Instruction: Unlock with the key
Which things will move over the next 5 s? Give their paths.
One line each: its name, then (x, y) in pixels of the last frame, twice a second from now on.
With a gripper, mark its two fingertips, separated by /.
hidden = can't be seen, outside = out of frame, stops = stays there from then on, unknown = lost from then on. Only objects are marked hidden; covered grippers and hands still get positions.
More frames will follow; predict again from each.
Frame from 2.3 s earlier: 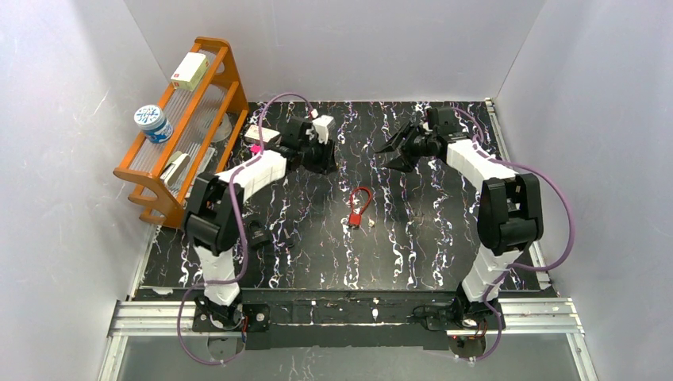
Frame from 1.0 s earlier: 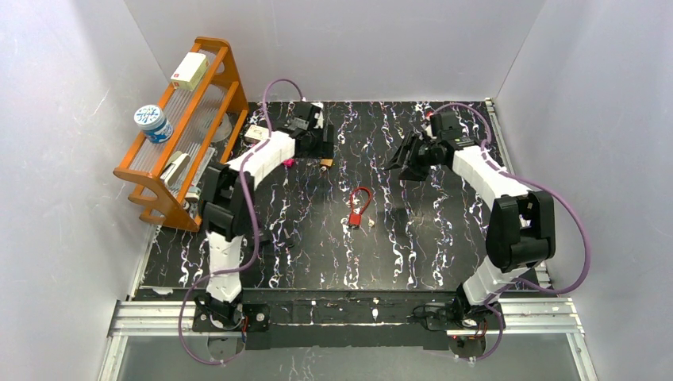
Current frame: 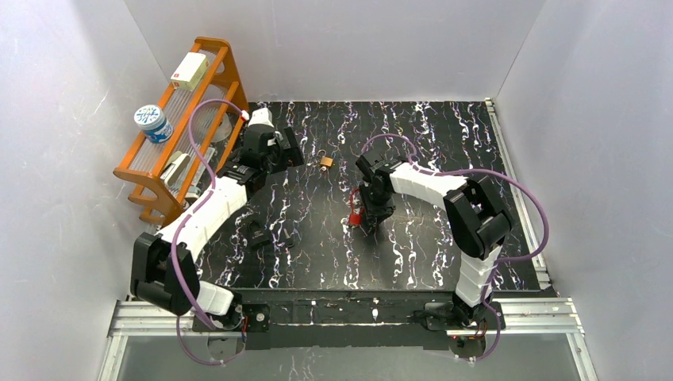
small silver key: hidden hidden hidden hidden hidden hidden hidden (365, 221) hidden (349, 157) (349, 157)
robot's left gripper: (276, 161)/(302, 152) (277, 159)/(303, 151) (291, 163)/(314, 155) (303, 181)/(321, 170) (303, 182)/(321, 171) (303, 183)/(321, 171) (304, 183)/(322, 172) (308, 182)/(325, 170) (327, 176)/(341, 167) (341, 166)/(350, 158) (344, 161)/(348, 158)
robot's right gripper: (370, 223)/(379, 221) (373, 223)/(378, 222) (375, 222)/(375, 222) (370, 216)/(374, 215) (368, 221)/(374, 220) (369, 226)/(374, 225) (373, 225)/(373, 225) (368, 215)/(368, 215) (360, 182)/(360, 182) (353, 154)/(353, 154) (354, 155)/(354, 155)

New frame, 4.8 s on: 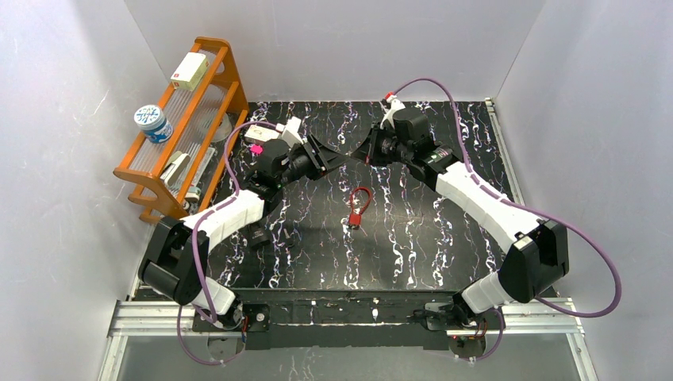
small silver key: (349, 157) (348, 159) (348, 161) (350, 162) (357, 157) (357, 149) (357, 150) (356, 148) (356, 133) (356, 125) (356, 126)
robot's left gripper: (343, 162)/(348, 158) (345, 160)/(349, 156) (348, 159)/(349, 158) (349, 160)/(349, 160) (351, 151)/(351, 151) (356, 146)/(356, 146) (356, 149)/(356, 149) (352, 130)/(356, 132) (335, 108)/(339, 104) (351, 115)/(352, 113) (353, 113)/(353, 113)
robot's right gripper: (354, 155)/(354, 155) (353, 158)/(353, 158) (353, 159)/(353, 159) (352, 163)/(355, 163) (364, 148)/(373, 147) (359, 145)/(362, 143) (360, 147)/(360, 147) (359, 143)/(359, 143) (360, 124)/(360, 124) stops

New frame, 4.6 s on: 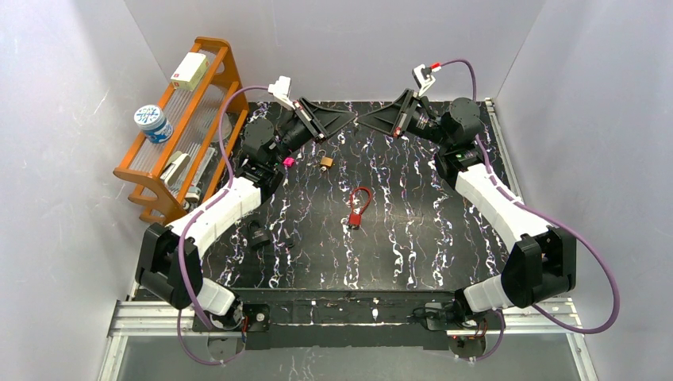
small silver key: (356, 124) (355, 126) (359, 129) (364, 128) (367, 127) (366, 126) (366, 126) (365, 125) (365, 127) (372, 142) (391, 166)
robot's left gripper: (353, 114)/(353, 114) (353, 113)/(353, 113) (361, 118)/(361, 118) (364, 118)/(364, 118) (364, 119)/(364, 119) (366, 117)/(366, 117) (367, 117)/(367, 117) (367, 114)/(367, 114) (357, 108)/(359, 108) (320, 122)/(337, 114) (333, 203)/(352, 201)
robot's right gripper: (360, 117)/(360, 117) (359, 119)/(359, 120) (358, 126)/(358, 126) (367, 123)/(369, 121) (371, 122)/(372, 120) (368, 121)/(369, 121) (367, 122)/(367, 121) (366, 121)/(366, 121) (366, 122)/(366, 122) (368, 127)/(368, 127) (392, 162)/(392, 162)

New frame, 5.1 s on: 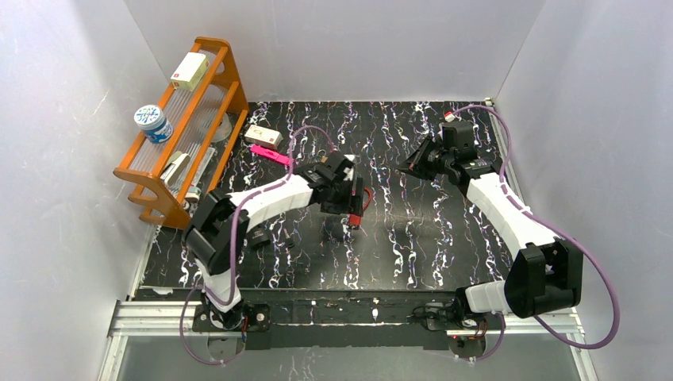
red cable lock: (360, 208) (360, 208) (359, 208) (359, 203) (355, 184) (352, 174) (354, 169) stops
small silver key: (399, 172) (401, 179) (401, 179) (400, 179) (394, 177) (384, 172) (378, 170) (376, 170) (376, 171) (375, 175) (372, 184)
robot's left gripper: (343, 213)/(362, 213) (348, 216)/(365, 218) (349, 219)/(360, 222) (349, 218)/(356, 219) (346, 189)/(352, 186) (353, 183)/(358, 177) stops
robot's right gripper: (399, 167)/(399, 167) (403, 174)/(403, 174) (403, 174)/(403, 174) (403, 174)/(403, 174) (395, 173)/(395, 173) (384, 167)/(384, 167) (378, 166)/(378, 166) (378, 167)/(378, 167) (377, 166)/(377, 166) (375, 171)/(375, 171) (371, 184)/(371, 184)

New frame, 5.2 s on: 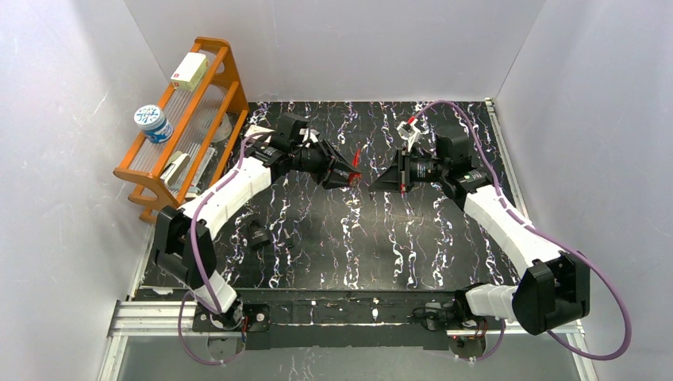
red cable lock: (355, 169) (345, 156) (357, 179) (372, 200) (375, 203) (370, 209) (367, 209) (366, 211) (366, 211) hidden hidden
small silver key: (370, 192) (375, 178) (376, 175) (383, 182) hidden (378, 197) (379, 193) (391, 183) (410, 183) (424, 194) (431, 200)
robot's left gripper: (356, 180)/(359, 173) (343, 174)/(348, 171) (348, 196)/(353, 201) (363, 213)/(366, 218) (367, 209)/(372, 218) (364, 209)/(372, 222) (342, 197)/(362, 218) (323, 185)/(349, 195) (347, 208)/(373, 212) (356, 220)/(383, 219) (354, 222)/(379, 220)
robot's right gripper: (370, 186)/(370, 186) (375, 178)/(375, 178) (377, 173)/(377, 173) (380, 188)/(380, 188) (379, 196)/(379, 196) (378, 196)/(378, 196) (379, 192)/(379, 192) (392, 176)/(392, 176) (415, 180)/(415, 180) (437, 187)/(437, 187) (433, 196)/(433, 196)

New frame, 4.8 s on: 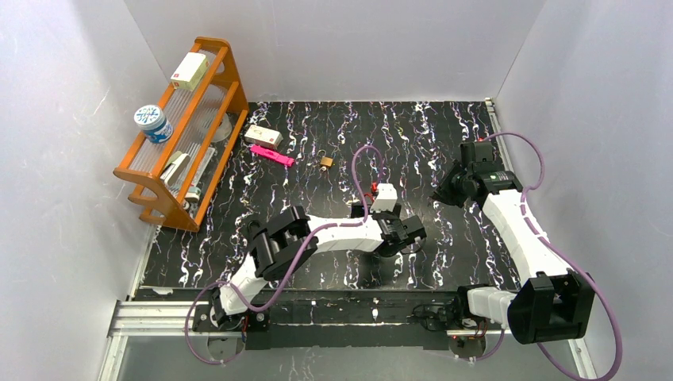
red cable lock: hidden hidden hidden (352, 192) (364, 171) (387, 149) (374, 116) (371, 113) (371, 115) stops
small silver key: (431, 199) (430, 201) (431, 200) (424, 191) (408, 182) (402, 171) (401, 167) (398, 156) (393, 154) (388, 153) (386, 152)
robot's left gripper: (355, 221)/(380, 220) (359, 220)/(379, 216) (360, 216)/(367, 214) (348, 212)/(355, 211) (369, 185)/(375, 184) (393, 171)/(394, 170) (387, 136)/(387, 134) (383, 127)/(383, 123) (383, 130)/(382, 127) stops
robot's right gripper: (433, 196)/(433, 196) (433, 195)/(433, 195) (434, 195)/(434, 195) (430, 188)/(430, 188) (410, 177)/(410, 177) (404, 166)/(404, 166) (401, 162)/(401, 162) (398, 149)/(398, 149) (392, 144)/(392, 144) stops

